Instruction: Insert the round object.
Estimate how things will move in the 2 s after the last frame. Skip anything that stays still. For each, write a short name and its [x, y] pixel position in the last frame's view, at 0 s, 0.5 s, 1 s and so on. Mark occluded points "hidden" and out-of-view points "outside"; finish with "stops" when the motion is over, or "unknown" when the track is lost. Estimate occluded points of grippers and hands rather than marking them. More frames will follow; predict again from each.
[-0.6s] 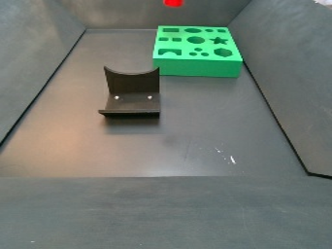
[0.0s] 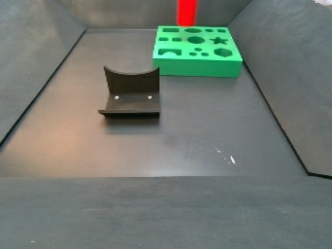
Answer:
red cylinder peg: [187, 12] [197, 17] [198, 20] stops

